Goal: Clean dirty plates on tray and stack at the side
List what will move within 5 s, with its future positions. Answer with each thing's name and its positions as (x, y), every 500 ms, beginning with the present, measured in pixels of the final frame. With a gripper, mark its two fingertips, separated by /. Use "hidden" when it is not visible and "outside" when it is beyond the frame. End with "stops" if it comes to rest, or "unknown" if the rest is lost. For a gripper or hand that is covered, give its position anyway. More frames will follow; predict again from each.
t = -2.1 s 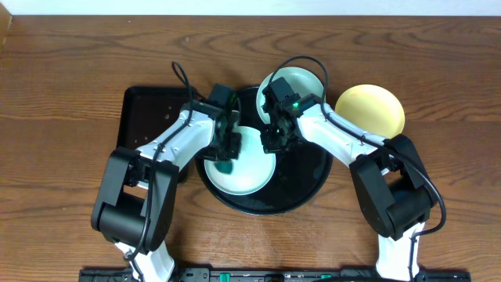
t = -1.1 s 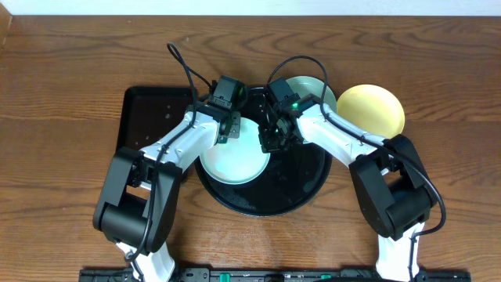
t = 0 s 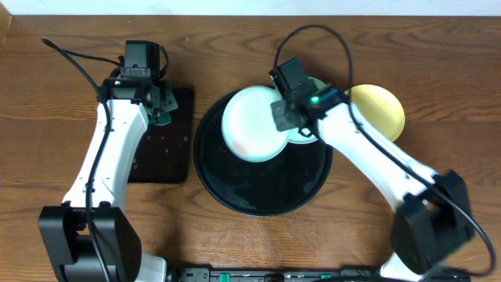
light green plate: (255, 124) (276, 85) (294, 56) (321, 76) (347, 95) (368, 111) (365, 112) stops
light green plate: (301, 110) (301, 110) (301, 110) (301, 110) (301, 110) (300, 110) (298, 110) (296, 110) (295, 111) (285, 124) (269, 135)
robot's right gripper: (289, 110)/(289, 110) (310, 76)/(310, 76) (322, 67)/(322, 67) (377, 56)/(377, 56) (428, 90)/(428, 90) (399, 116)/(399, 116) (388, 103)/(398, 107) (326, 92)/(343, 90) (324, 103)/(328, 103) (315, 116)/(315, 116) (281, 130)/(282, 129)

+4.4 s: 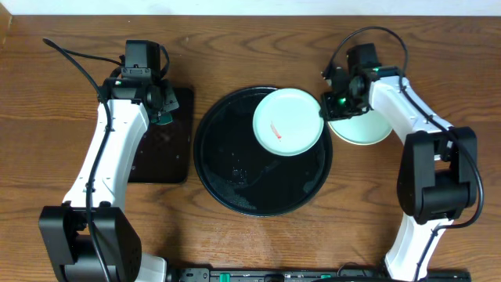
light green plate: (288, 122) (272, 133) (256, 144) (250, 148) (250, 148) (251, 147) (253, 145) (255, 144) (257, 142) (258, 142) (251, 138)
green and yellow sponge: (163, 111) (163, 111) (164, 111) (166, 111) (169, 111) (171, 110) (171, 110) (172, 110) (172, 110) (173, 110) (178, 112)
robot's left gripper: (154, 104)/(157, 103) (154, 104)/(157, 103) (154, 104)/(157, 103) (158, 104)/(160, 103) (162, 104)/(164, 103) (164, 103)/(166, 103) (164, 103)/(166, 103) (164, 103)/(166, 102) stops
robot's right gripper: (320, 114)/(320, 114) (285, 127)/(285, 127) (270, 123)/(282, 118) (270, 122)/(279, 118) (265, 133)/(272, 131) (270, 131)/(270, 131) (275, 128)/(275, 128) (278, 128)/(280, 128) (273, 117)/(285, 114) (276, 122)/(284, 119) (280, 124)/(280, 124)

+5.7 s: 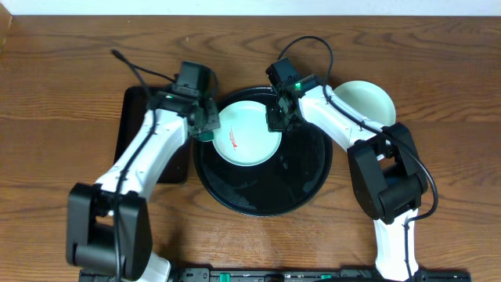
green and yellow sponge: (204, 128) (222, 134) (239, 140) (236, 141) (233, 141) (234, 140) (234, 129) (242, 141) (233, 123) (231, 137) (244, 125)
robot's left gripper: (203, 120)/(205, 120) (224, 132)/(226, 132) (240, 135)/(242, 135) (245, 137)/(247, 138) (240, 137)/(242, 137) (239, 134)/(241, 135) (224, 121)/(226, 121) (250, 137)/(252, 137) (222, 111)/(225, 111) (240, 138)/(242, 139) (235, 112)/(237, 113)

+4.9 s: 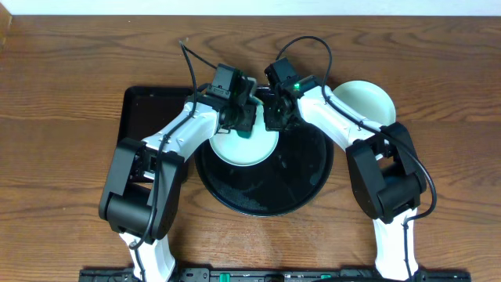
light green plate: (243, 133) (243, 133) (243, 133) (243, 133) (243, 133) (243, 133) (243, 133) (243, 132) (256, 128) (324, 97) (352, 86)
green and yellow sponge: (246, 124) (238, 130) (236, 134) (241, 134) (241, 134) (226, 131) (192, 126) (167, 122) stops
robot's left gripper: (245, 116)/(247, 116) (225, 125)/(227, 125) (238, 131)/(241, 131) (244, 130)/(246, 130) (244, 130)/(246, 130) (231, 124)/(233, 124) (169, 108)/(171, 108) (153, 121)/(173, 113) (150, 92)/(174, 84) (156, 92)/(180, 85) (157, 92)/(181, 85)
robot's right gripper: (275, 124)/(275, 124) (275, 124)/(275, 124) (275, 124)/(275, 124) (275, 124)/(275, 124) (275, 124)/(275, 124) (275, 124)/(275, 124) (275, 124)/(275, 124) (275, 124)/(275, 124) (279, 121)/(279, 121) (359, 74)/(359, 74) (387, 75)/(387, 75)

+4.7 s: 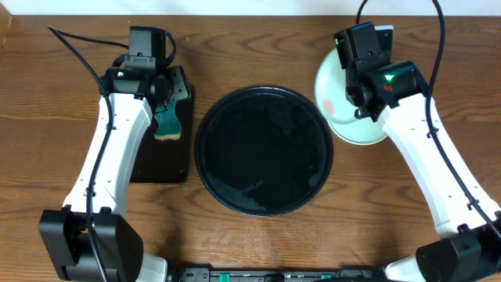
light green plate: (352, 85) (352, 88) (347, 74) (340, 58) (340, 58) (324, 92) (409, 114) (438, 124) stops
robot's right gripper: (383, 77)/(383, 77) (381, 75)/(381, 75) (367, 67)/(367, 67) (362, 56)/(362, 56) (357, 55)/(357, 55) (357, 73)/(357, 73) (430, 98)/(430, 98) (399, 115)/(399, 115) (448, 131)/(452, 135) (472, 144)/(481, 152) (460, 152)/(472, 161)

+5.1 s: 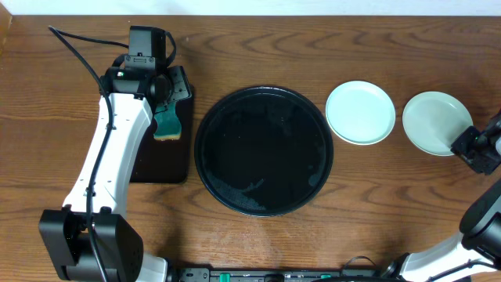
light green plate: (438, 124) (431, 130) (417, 125) (389, 100) (365, 99) (356, 105) stops
robot's left gripper: (157, 92)/(181, 85) (157, 92)/(181, 85) (157, 92)/(181, 85) (157, 92)/(181, 85) (157, 92)/(181, 85) (141, 106)/(166, 99) (137, 106)/(163, 102) stops
robot's right gripper: (459, 152)/(471, 162) (456, 154)/(456, 154) (471, 139)/(471, 139) (431, 109)/(431, 109) (392, 113)/(392, 113) (376, 103)/(392, 109) (383, 93)/(400, 99) (380, 101)/(415, 111) (415, 101)/(468, 106) (417, 120)/(478, 117) (372, 154)/(420, 145)

